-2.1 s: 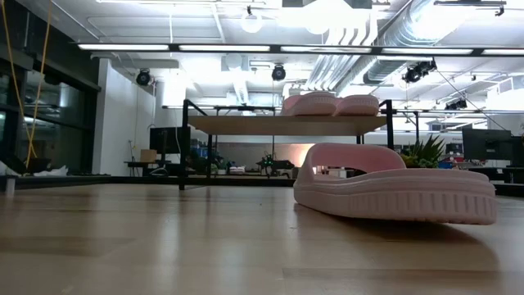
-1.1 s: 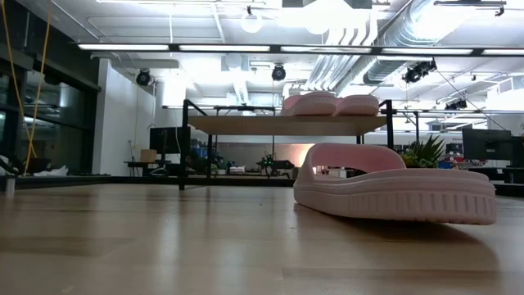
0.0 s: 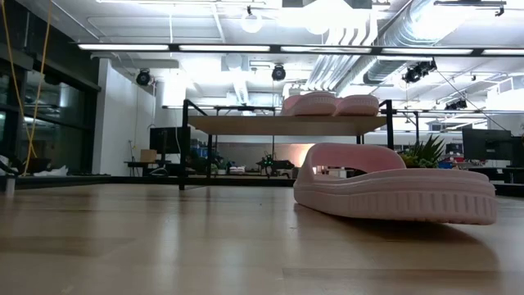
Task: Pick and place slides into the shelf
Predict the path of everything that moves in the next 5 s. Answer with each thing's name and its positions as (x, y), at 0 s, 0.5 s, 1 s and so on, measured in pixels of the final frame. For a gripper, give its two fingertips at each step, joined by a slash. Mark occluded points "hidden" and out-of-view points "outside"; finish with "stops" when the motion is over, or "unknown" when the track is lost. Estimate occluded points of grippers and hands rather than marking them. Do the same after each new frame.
pink slide sandal: hidden hidden hidden hidden hidden hidden hidden hidden hidden (209, 7) (223, 20)

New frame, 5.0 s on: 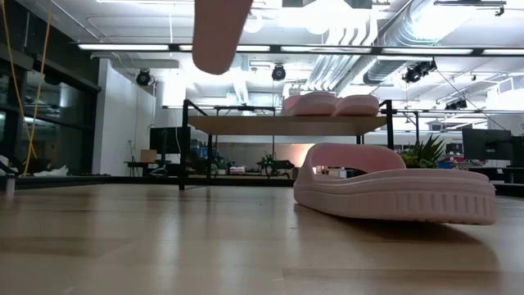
pink slide sandal: (223, 20) (267, 10) (285, 22) (281, 28) (274, 53) (271, 68) (271, 81) (271, 85) (273, 88) (276, 92) (276, 96)
robot's right gripper: outside outside outside (287, 7)/(288, 6) (276, 39)/(276, 38) (269, 57)/(270, 56) (270, 74)/(270, 73) (269, 78)/(269, 77) (273, 84)/(273, 83) (275, 93)/(276, 89) (272, 96)/(276, 86)

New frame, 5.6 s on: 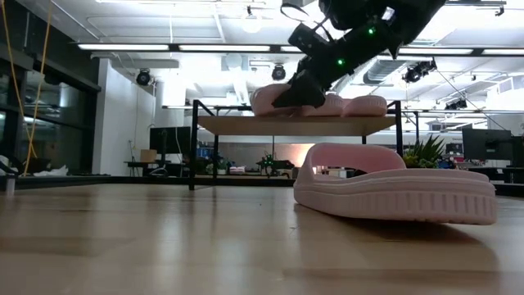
robot's right gripper: (274, 106)/(278, 96) (271, 94)/(275, 87) (280, 105)/(282, 98) (279, 102)/(280, 94) (275, 94)/(277, 86) (268, 85)/(269, 82) (270, 91)/(271, 89) (273, 94)/(275, 90) (276, 97)/(280, 90) (265, 84)/(266, 83) (273, 96)/(276, 92)

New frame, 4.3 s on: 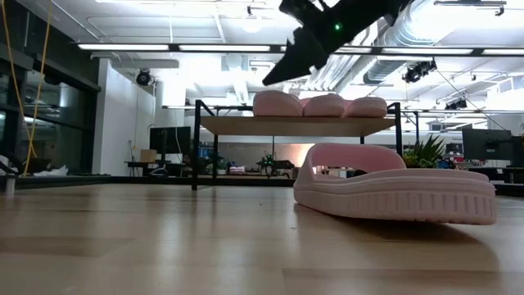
robot's right gripper: (264, 84)/(267, 80) (272, 94)/(274, 91) (276, 97)/(280, 92) (270, 91)/(273, 87) (262, 74)/(262, 75) (271, 46)/(270, 47) (290, 21)/(290, 22) (328, 53)/(327, 55) (352, 71)/(347, 72) (363, 86)/(357, 89) (368, 126)/(361, 120)

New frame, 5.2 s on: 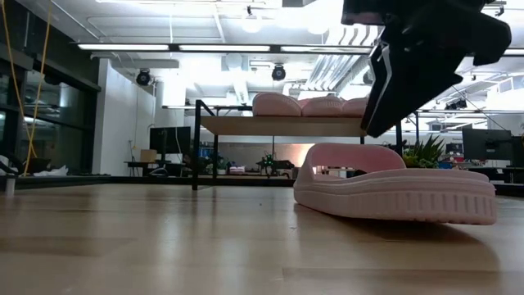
pink slide sandal: (391, 188) (392, 186) (394, 184) (395, 183) (390, 178) (373, 101) (324, 21) hidden hidden hidden hidden
robot's right gripper: (369, 135)/(362, 128) (372, 166)/(368, 151) (342, 164)/(347, 147) (344, 164)/(346, 155) (342, 159)/(342, 158) (333, 106)/(333, 106) (324, 27)/(324, 27) outside outside outside outside

